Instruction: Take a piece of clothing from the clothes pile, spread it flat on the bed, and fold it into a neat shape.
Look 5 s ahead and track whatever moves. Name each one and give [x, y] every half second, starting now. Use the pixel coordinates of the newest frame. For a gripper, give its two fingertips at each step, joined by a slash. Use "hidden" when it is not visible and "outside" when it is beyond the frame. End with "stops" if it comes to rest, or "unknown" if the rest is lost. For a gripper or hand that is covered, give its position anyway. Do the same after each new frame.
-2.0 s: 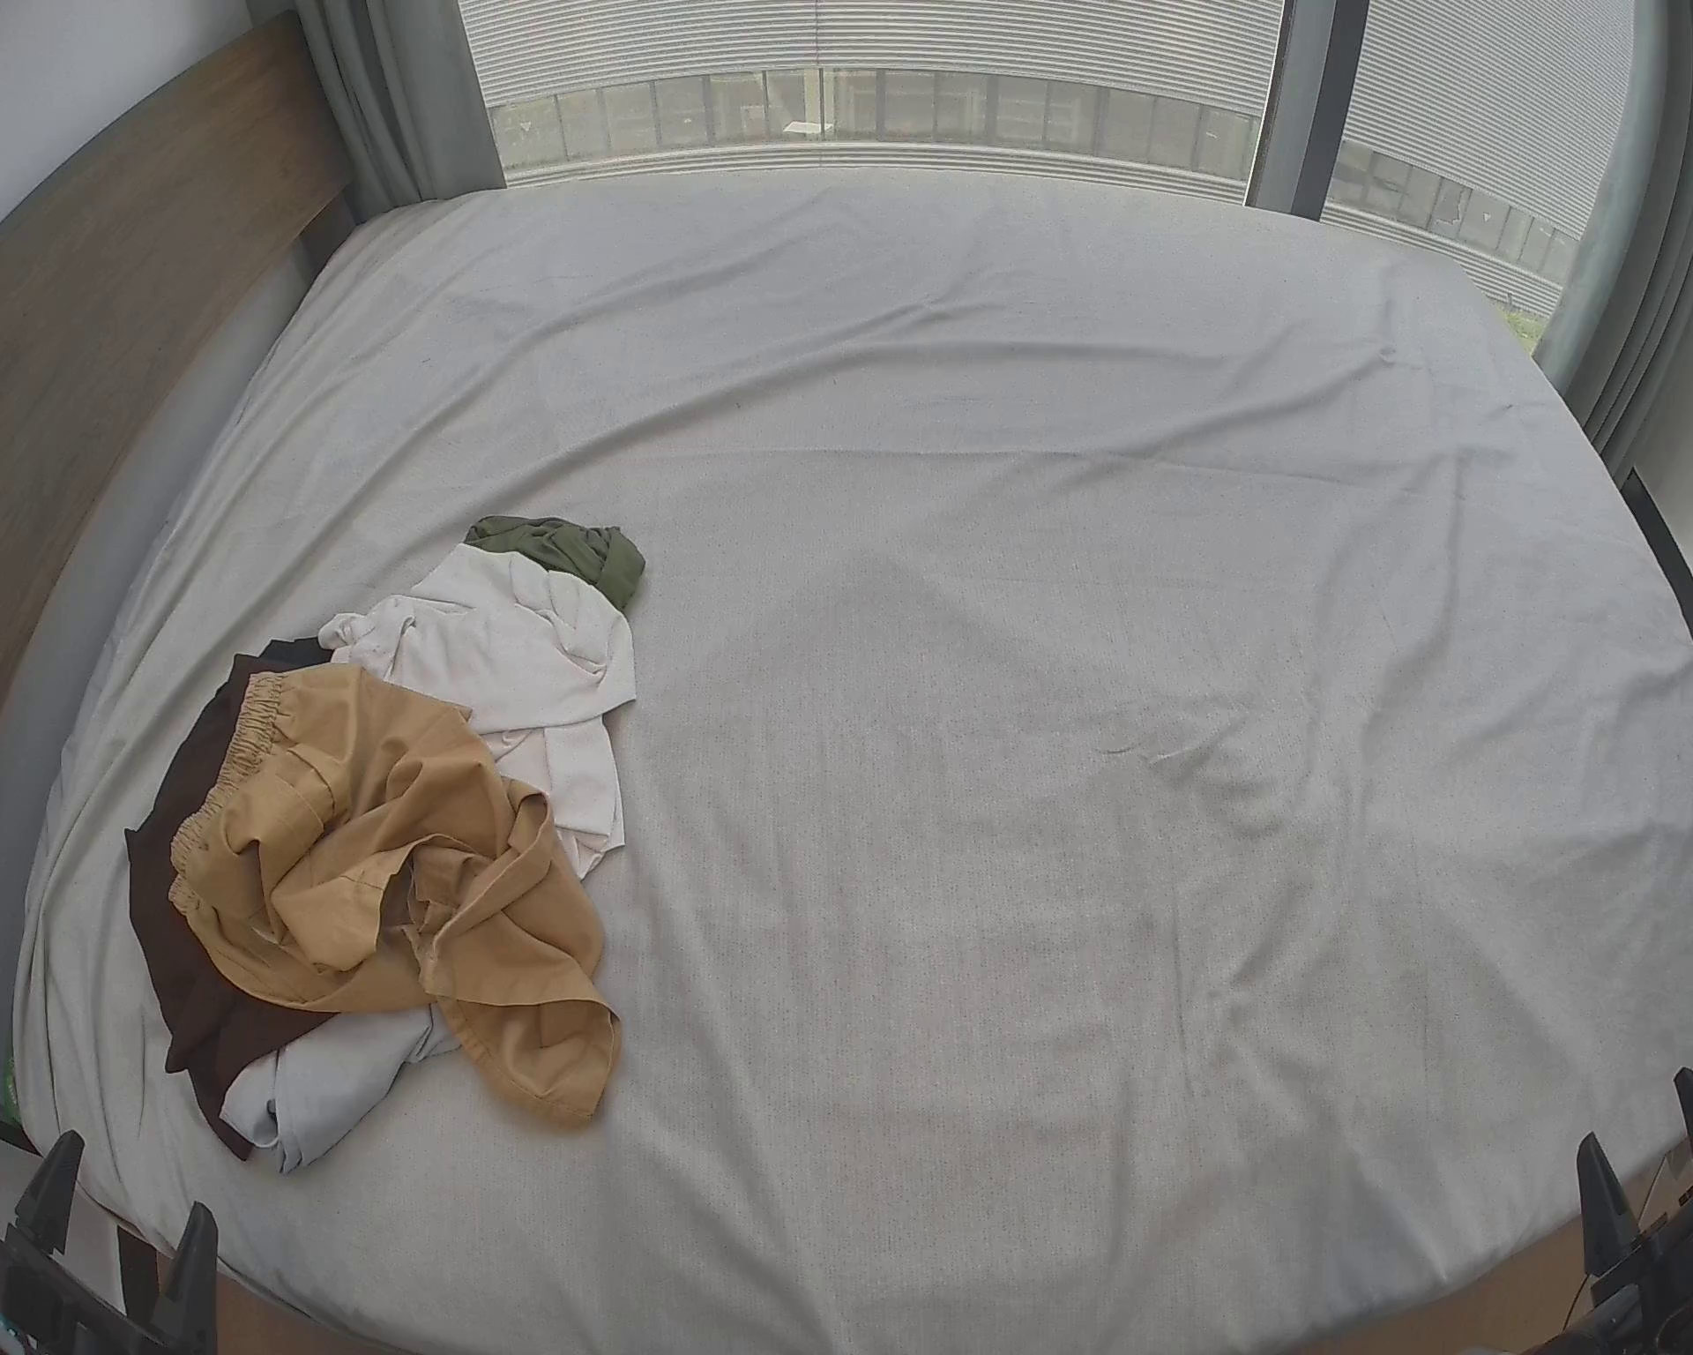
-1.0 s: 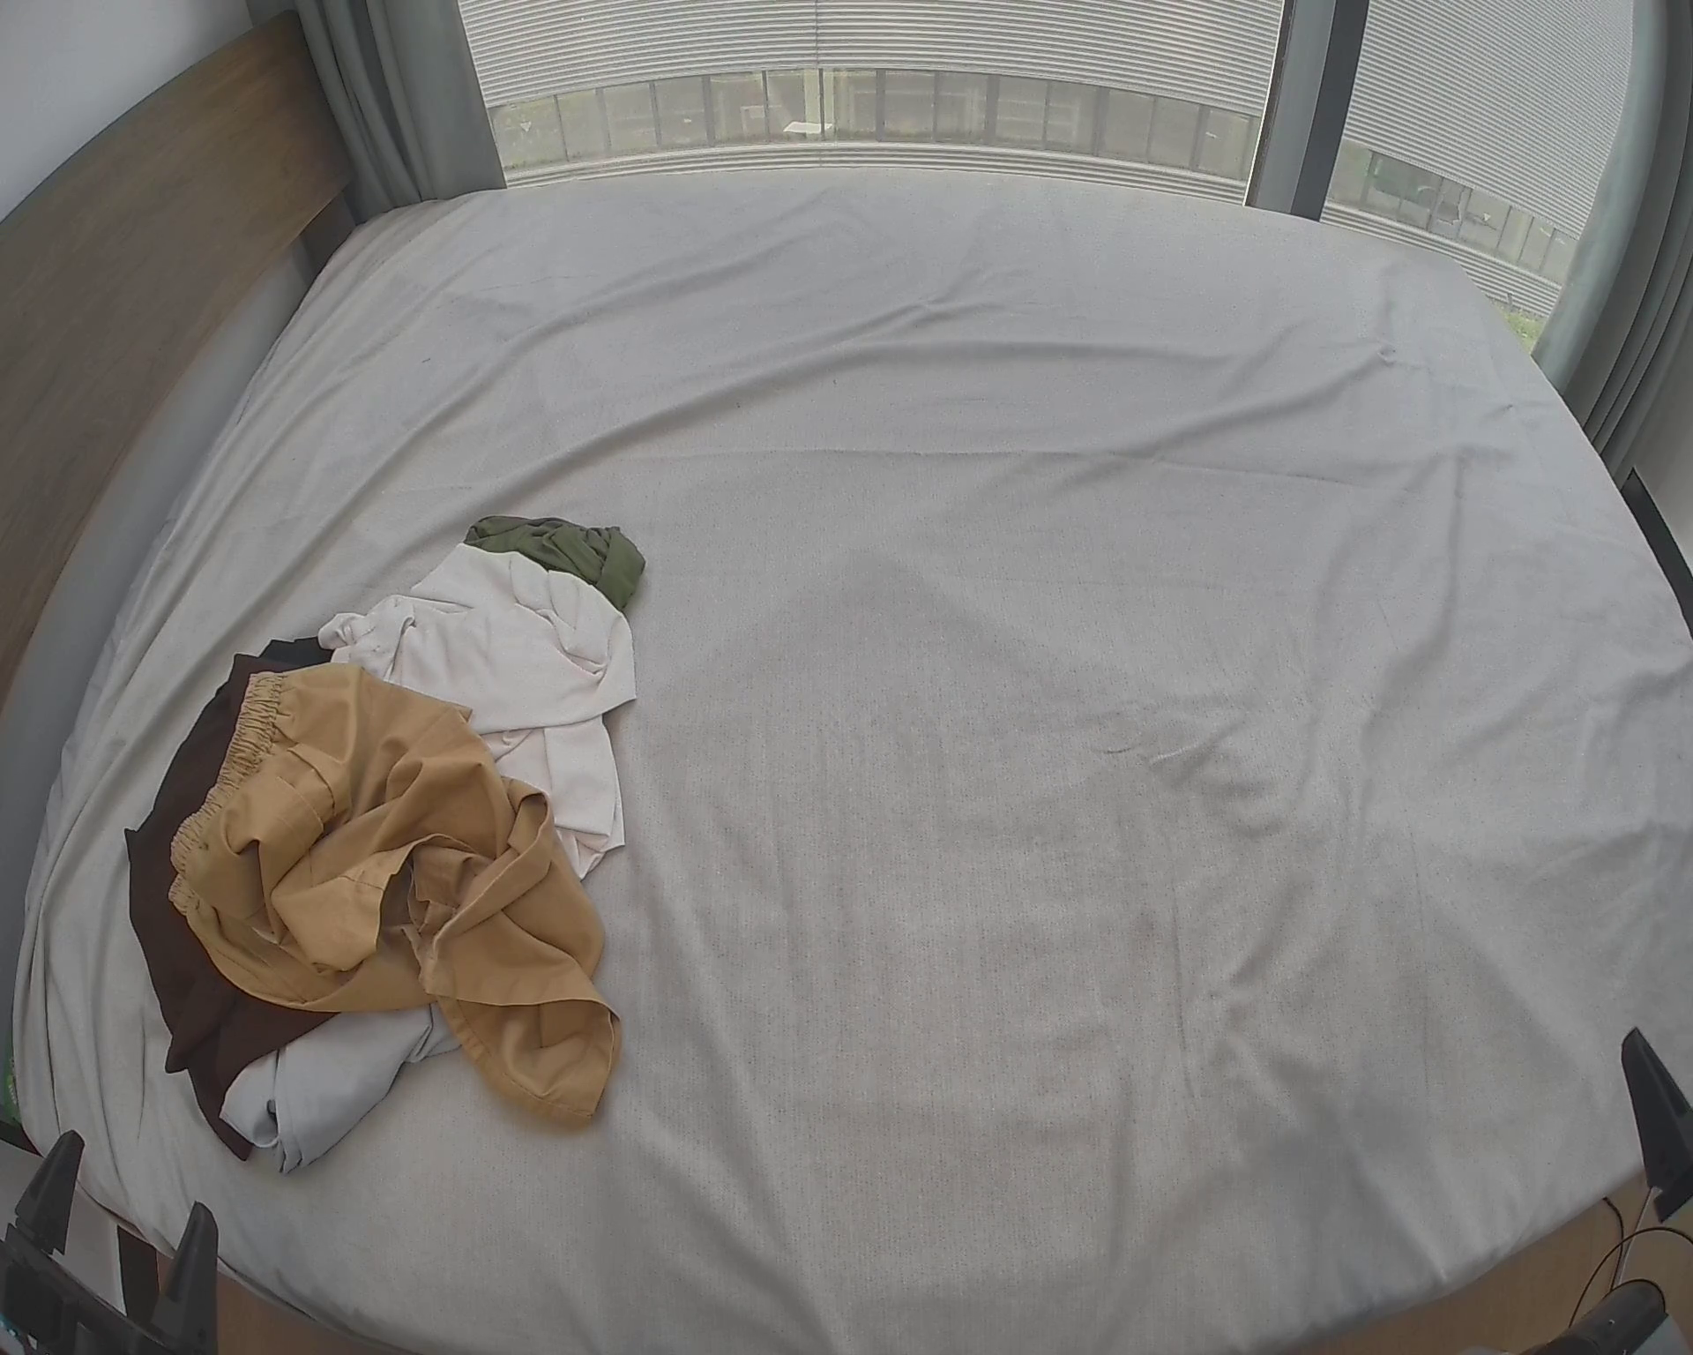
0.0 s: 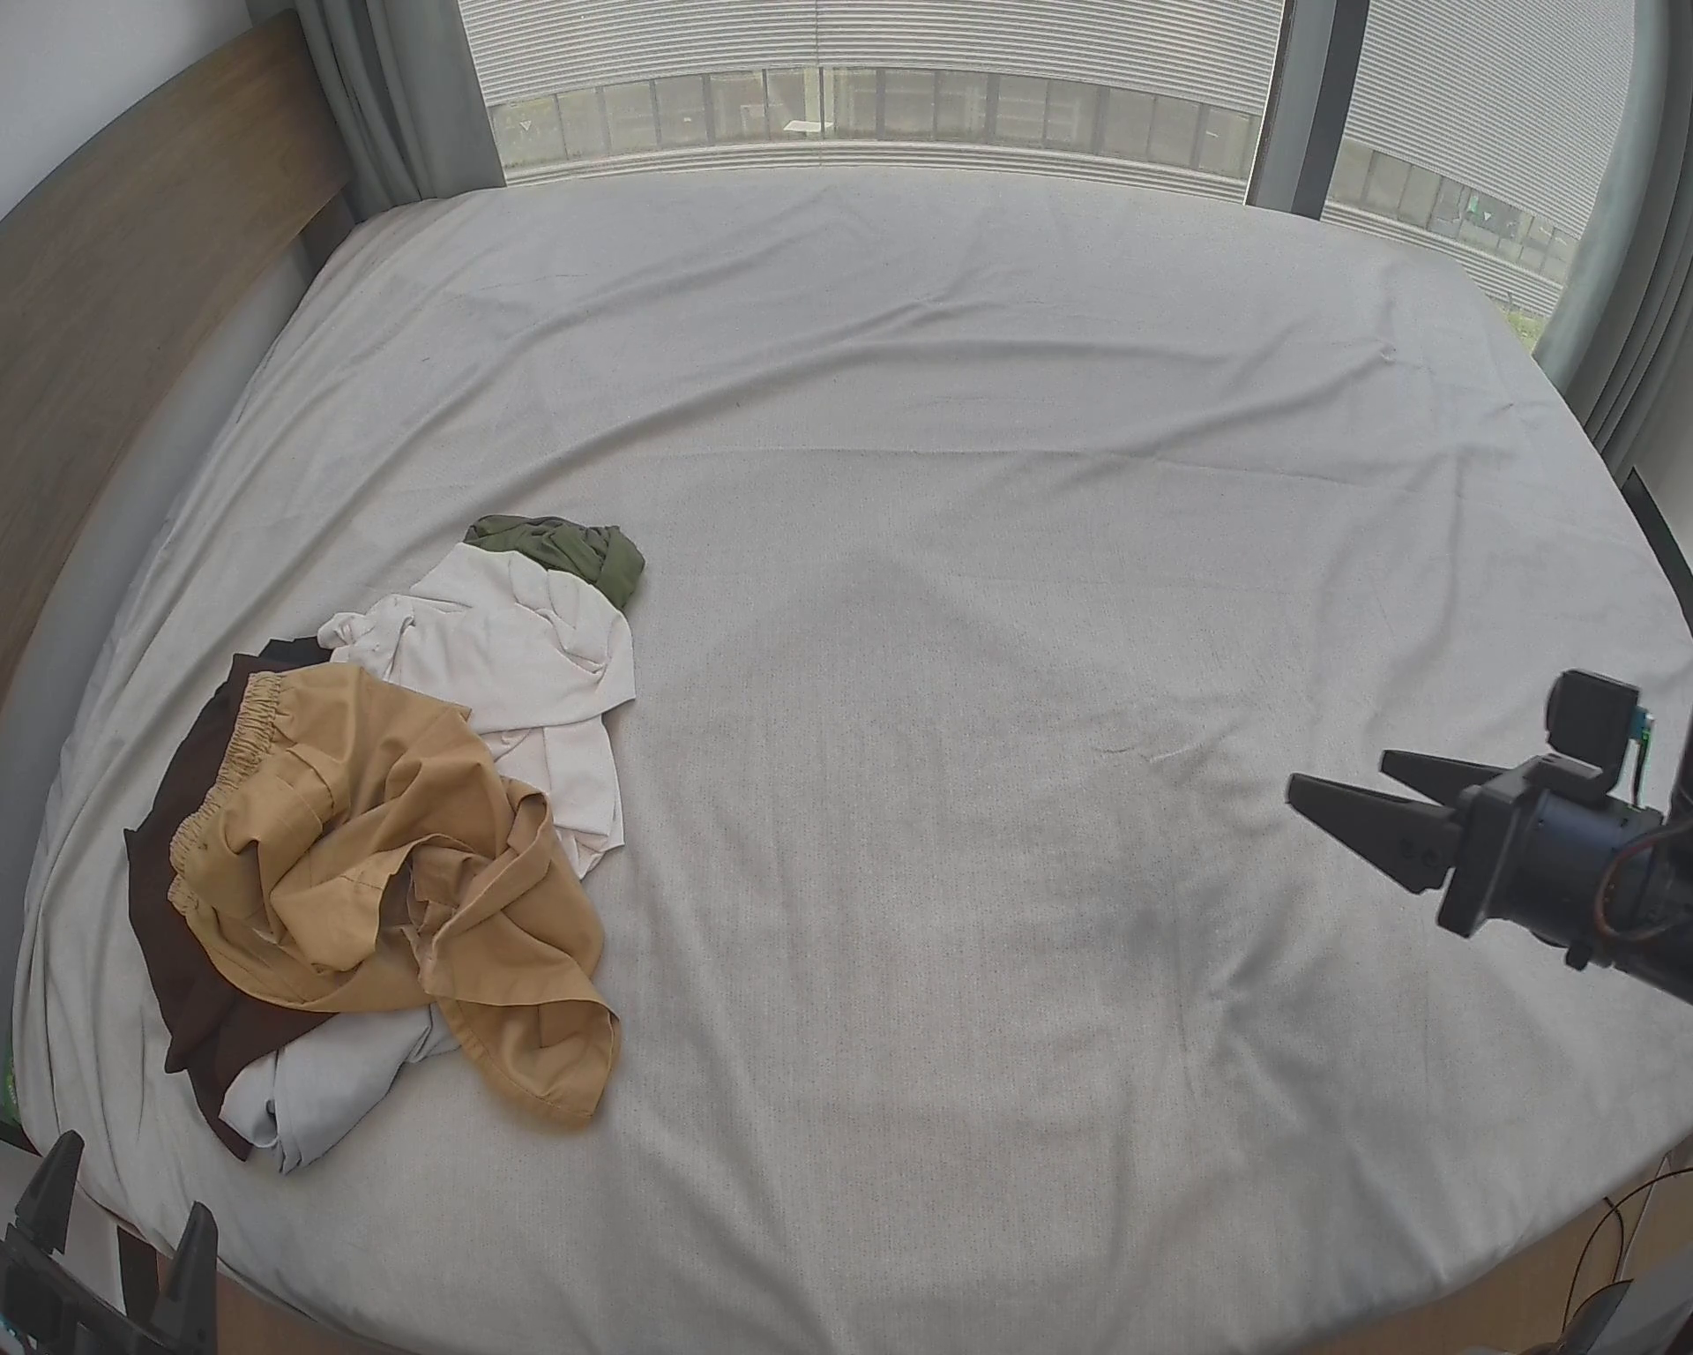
tan drawstring shorts: [394, 881] [394, 881] [394, 881] [394, 881] [394, 881] [394, 881] [394, 881] [397, 882] [410, 886] [439, 902] [474, 908]
robot's right gripper: [1282, 767]/[1374, 745] [1012, 793]/[1134, 766] [813, 895]/[953, 852] [637, 952]/[783, 906] [558, 1031]/[697, 986] [531, 1052]/[665, 1019] [502, 1042]/[632, 1016] [550, 1019]/[580, 1014] [643, 1005]/[649, 1004] [722, 983]/[729, 983] [807, 981]/[813, 980]

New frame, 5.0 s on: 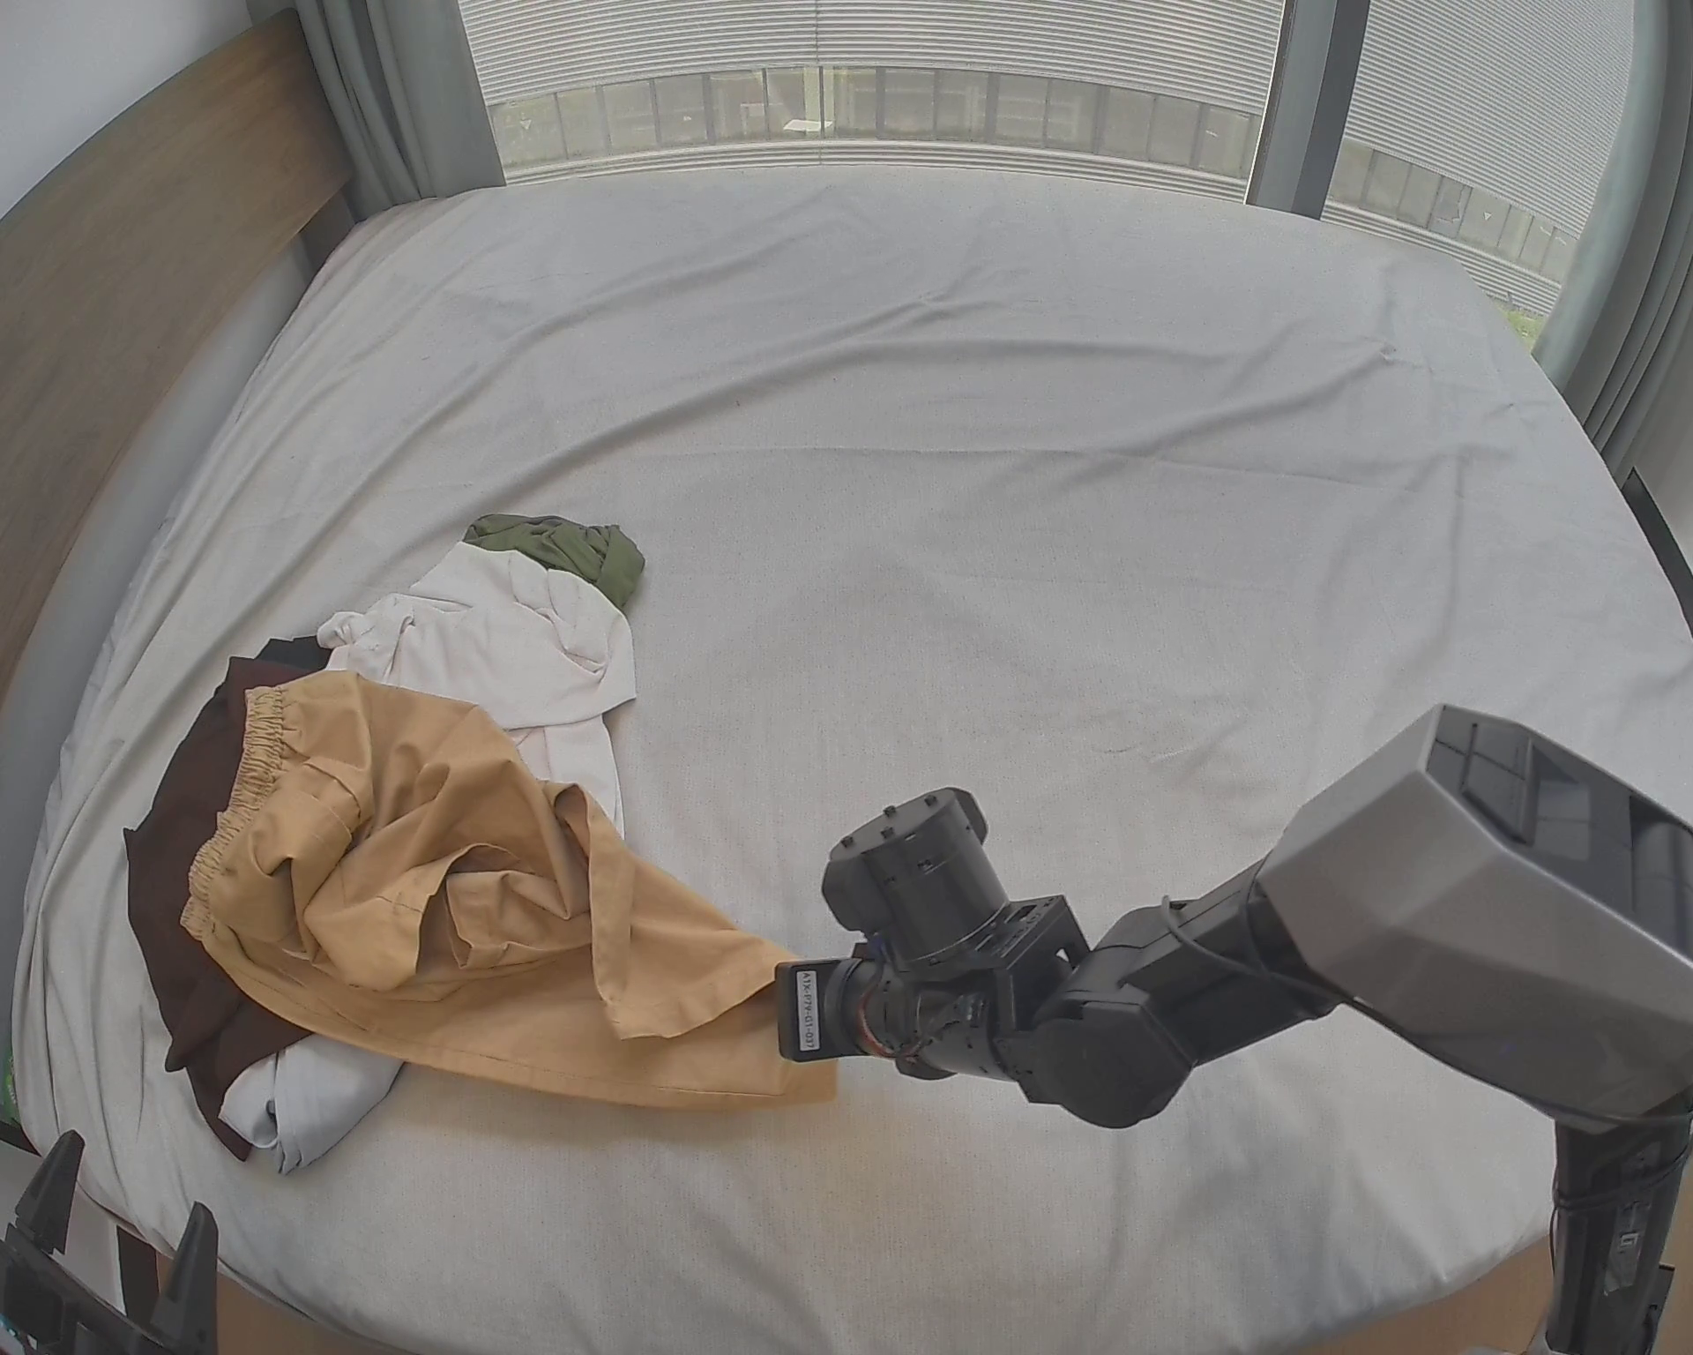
tan drawstring shorts: [474, 908] [585, 932] [679, 948] [774, 964] [860, 979] stops
robot's right gripper: [807, 981]/[813, 980] [957, 985]/[963, 985] [1090, 972]/[1096, 971] [1195, 973]/[1201, 972] [1248, 996]/[1254, 996] [1196, 939]/[1268, 938] [1090, 904]/[1206, 882] [937, 1017]/[1055, 973] [838, 1060]/[957, 1014] [802, 1062]/[921, 1019] [794, 1053]/[905, 1014]

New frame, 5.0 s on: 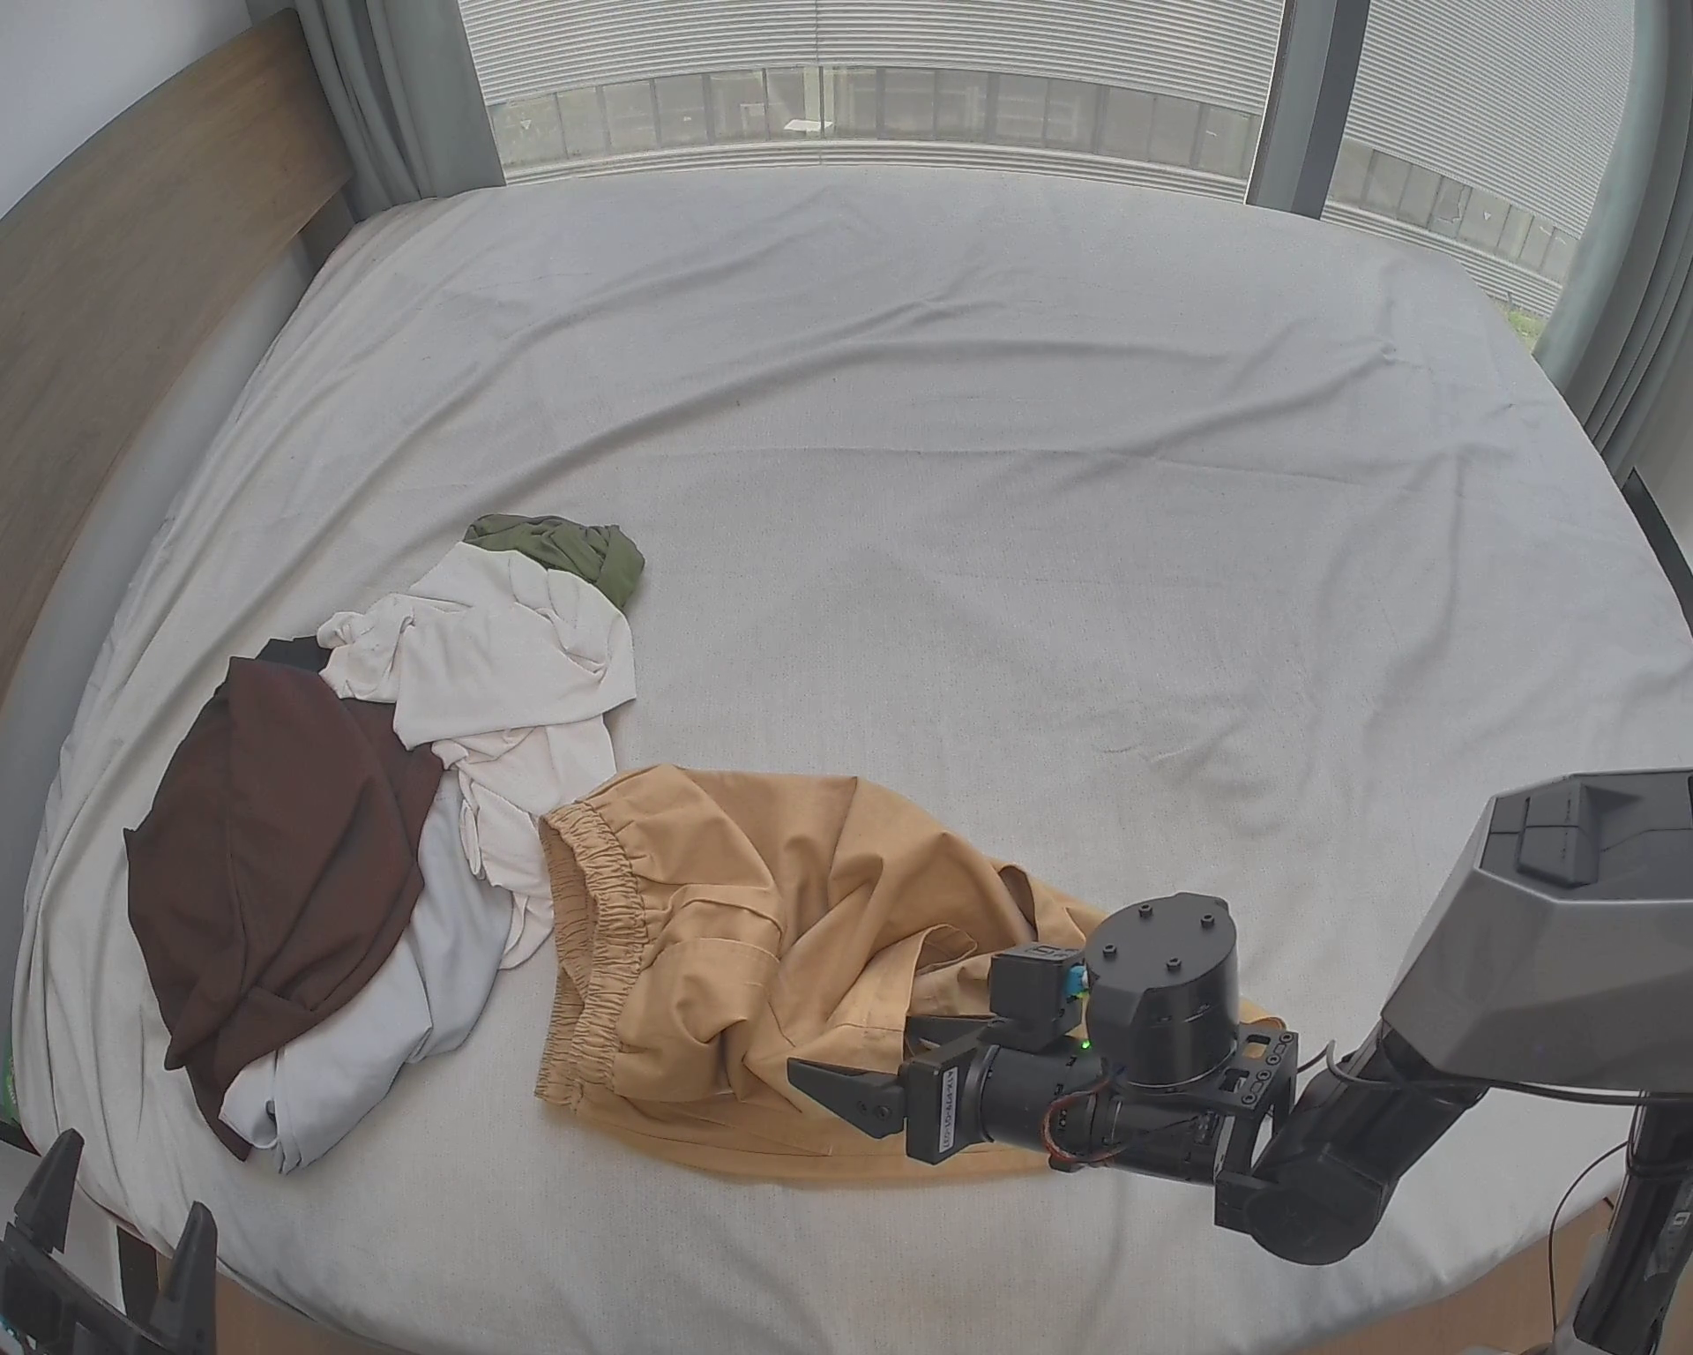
robot's left gripper: [74, 1128]/[194, 1202] outside/[13, 1072] [224, 810]/[225, 825] [387, 830]/[418, 836] [457, 895]/[512, 908] [501, 933]/[562, 947] [547, 974]/[610, 991] [570, 986]/[635, 999] [626, 961]/[696, 973] [662, 929]/[733, 937] [667, 891]/[735, 894]
robot's right gripper: [794, 1053]/[905, 1014] [870, 1008]/[874, 1007] [929, 950]/[933, 949] [1037, 912]/[1040, 910] [1047, 926]/[1050, 924] [1049, 944]/[1052, 942] [1028, 961]/[1092, 934] [1023, 960]/[1093, 932] [1029, 942]/[1098, 916] stops

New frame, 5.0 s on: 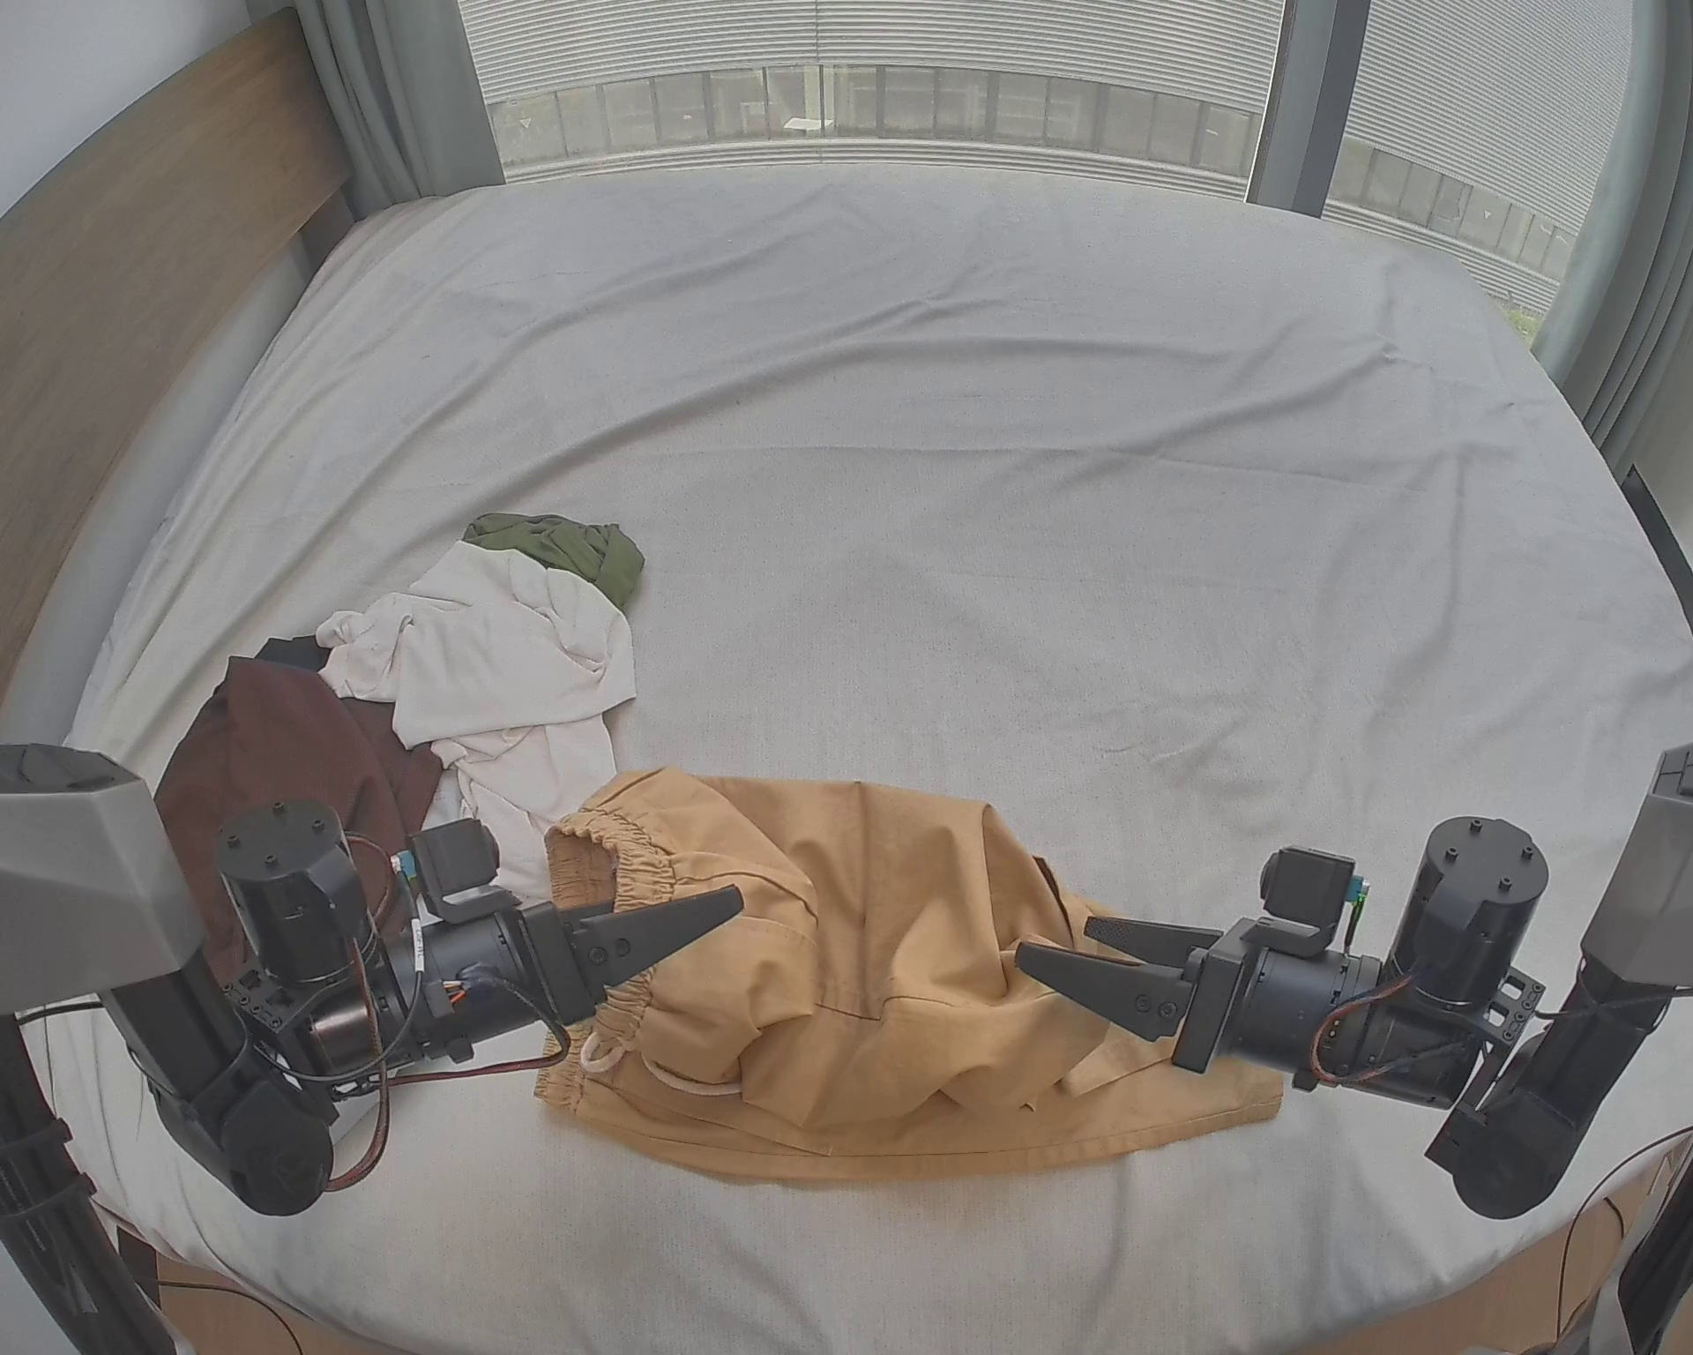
robot's left gripper: [667, 891]/[735, 894] [711, 917]/[783, 921] [733, 922]/[806, 927] [734, 908]/[739, 908] [652, 837]/[656, 837] [650, 849]/[654, 849] [658, 868]/[663, 869] stops
robot's right gripper: [1025, 943]/[1093, 915] [1025, 941]/[1093, 912] [1026, 938]/[1093, 910] [1024, 940]/[1092, 911] [1025, 953]/[1096, 926] [1032, 994]/[1106, 971] [1002, 1028]/[1077, 999] [968, 1032]/[1036, 1003] [930, 1022]/[999, 1002] [910, 987]/[966, 975] [977, 965]/[980, 965]

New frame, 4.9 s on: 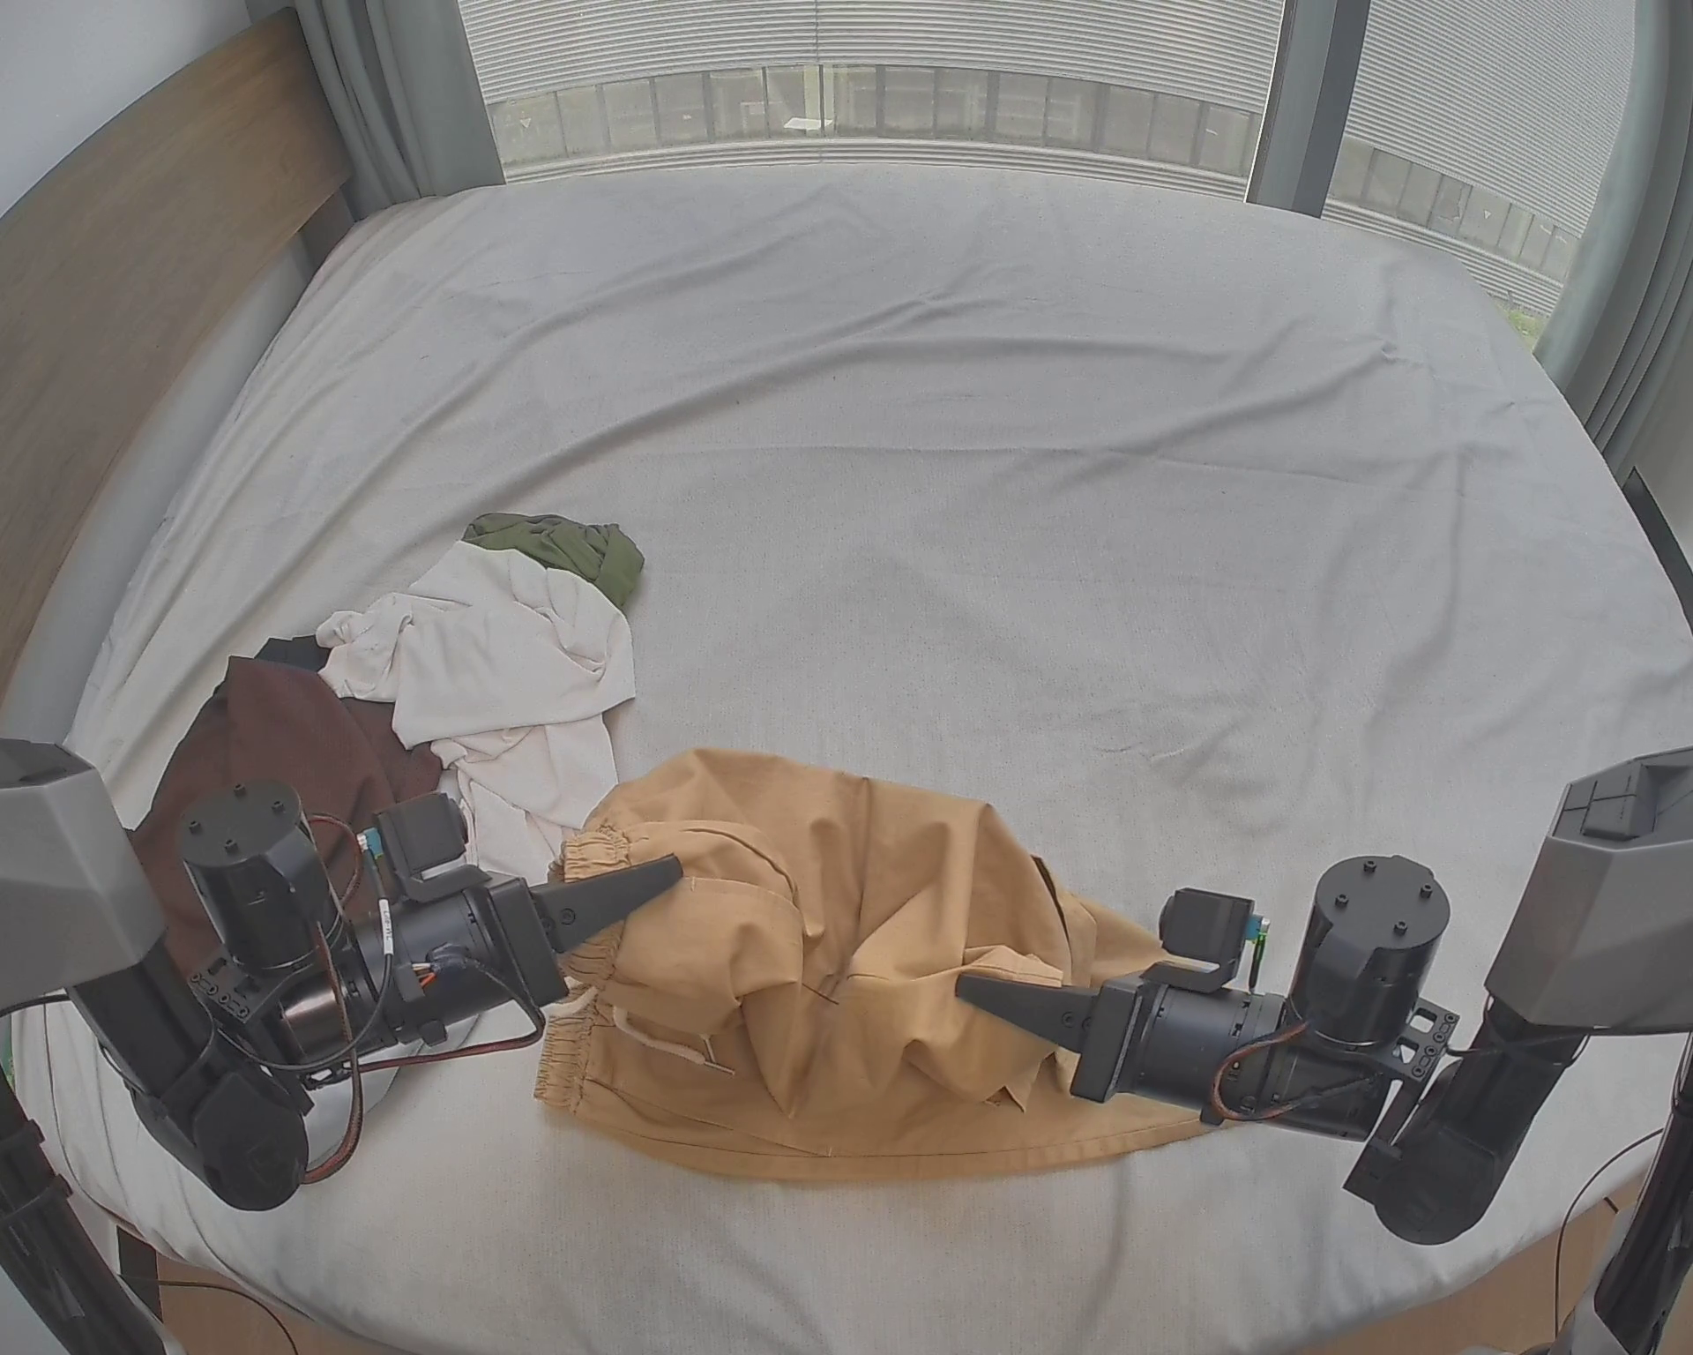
tan drawstring shorts: [870, 971] [876, 966] [883, 960] [890, 954] [896, 947] [899, 936] [908, 919] [906, 916] [902, 916] [896, 920] [886, 932]
robot's left gripper: [669, 865]/[674, 866] [671, 844]/[675, 844] [665, 810]/[669, 810] [660, 790]/[665, 790] [642, 762]/[646, 762] [619, 745]/[623, 745] [616, 753]/[620, 752] [604, 732]/[608, 731] stops
robot's right gripper: [967, 972]/[970, 972] [1035, 886]/[1038, 887] [1093, 831]/[1096, 831] [1143, 775]/[1145, 777] [1179, 739]/[1181, 740] [1213, 703]/[1216, 705] [1263, 657]/[1265, 659] [1288, 638]/[1290, 641] [1295, 633]/[1296, 636] [1254, 745]/[1256, 747] [1214, 839]/[1216, 839]

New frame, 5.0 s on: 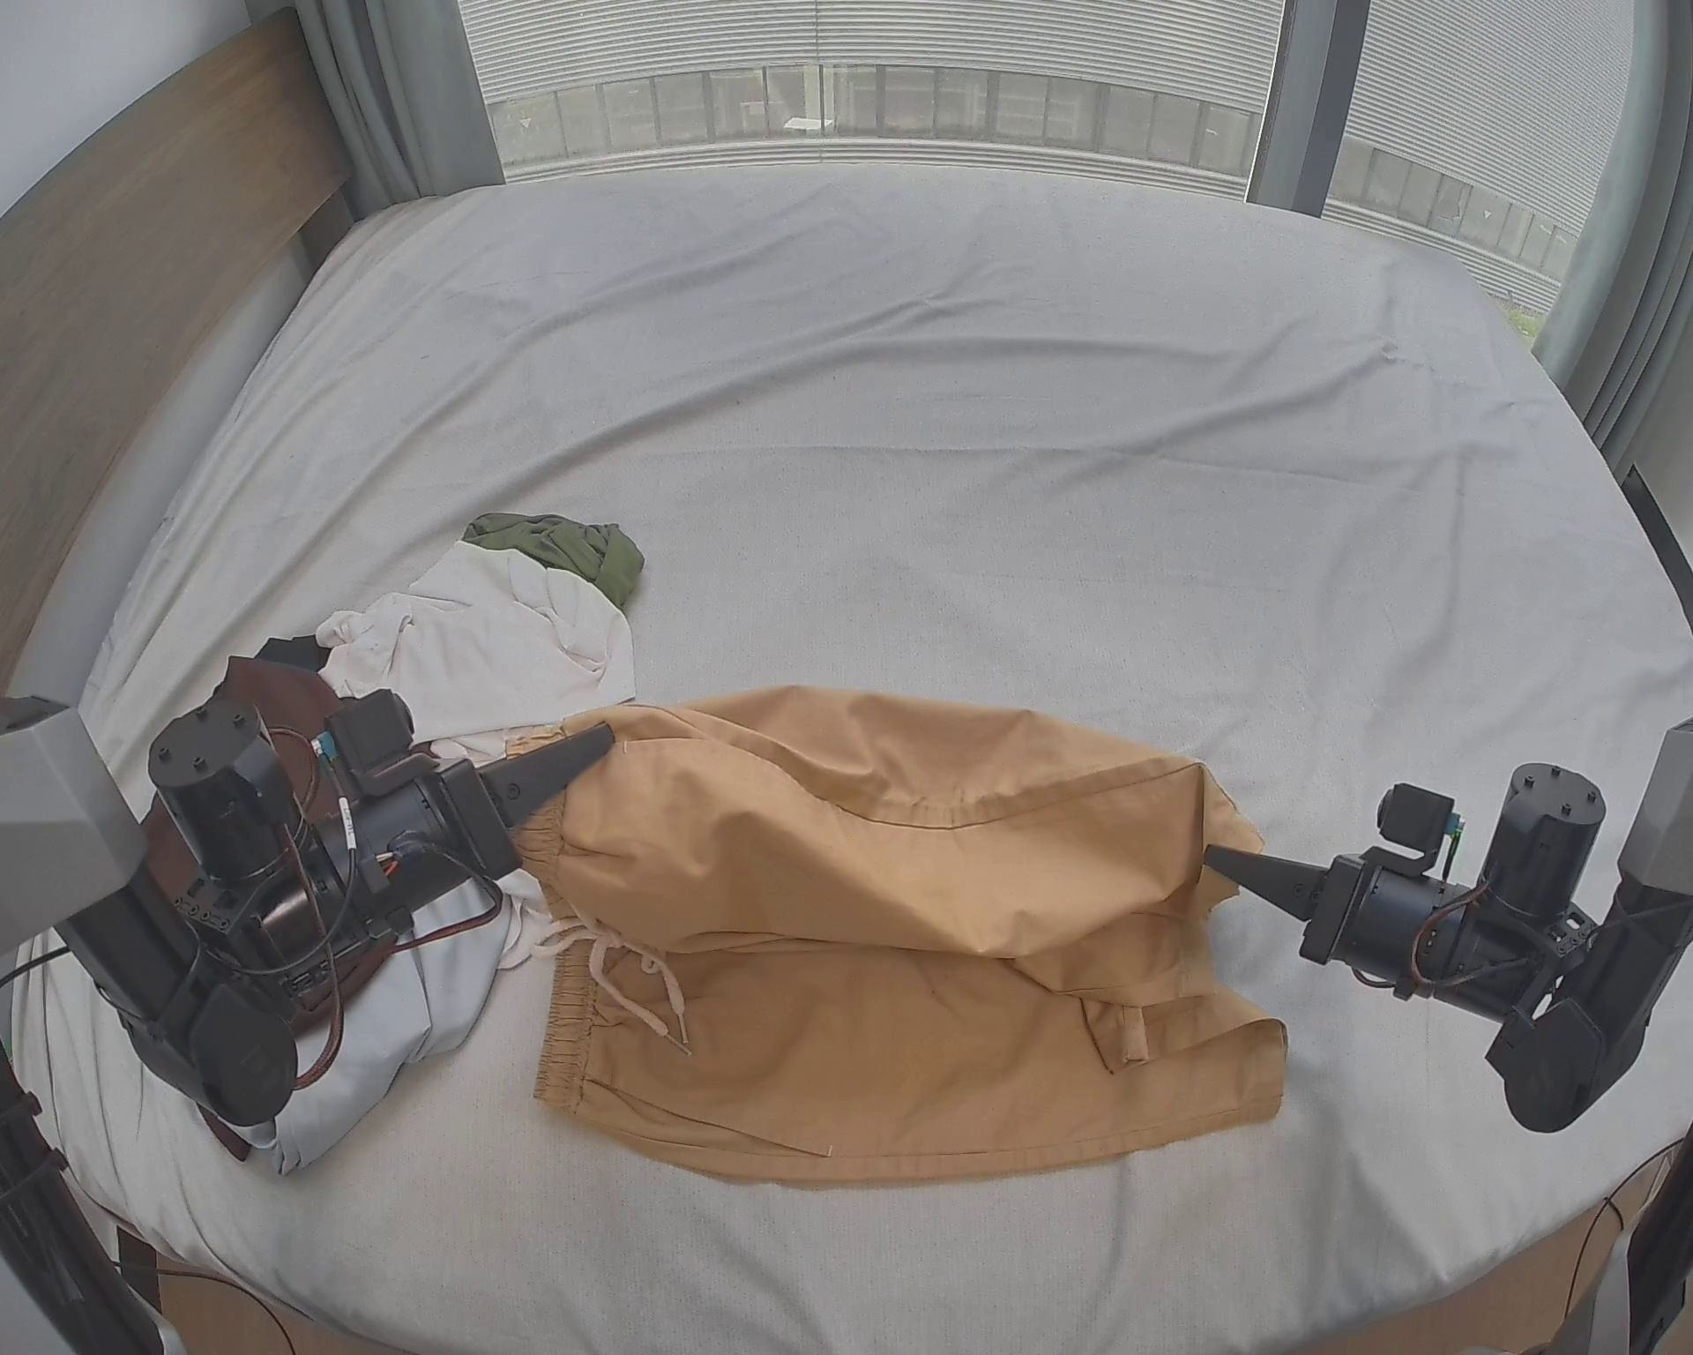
tan drawstring shorts: [886, 932] [877, 909] [860, 903] [862, 908] [862, 908] [862, 908] [868, 907] [891, 892] [914, 852] [923, 822] [918, 812]
robot's left gripper: [600, 730]/[604, 730] [568, 614]/[572, 610] [578, 635]/[582, 632] [596, 654]/[599, 652] [596, 655]/[600, 652] [596, 655]/[600, 653] [598, 657]/[601, 654] [597, 654]/[601, 652] [594, 653]/[598, 651] [553, 614]/[557, 611] [551, 600]/[554, 597]
robot's right gripper: [1214, 839]/[1216, 839] [1293, 671]/[1295, 672] [1316, 637]/[1317, 638] [1190, 675]/[1227, 709] [1125, 644]/[1174, 689] [1112, 664]/[1162, 705] [1144, 685]/[1146, 687] [1227, 642]/[1229, 645] [1314, 544]/[1315, 547] [1368, 497]/[1368, 500] [1360, 504]/[1360, 506]

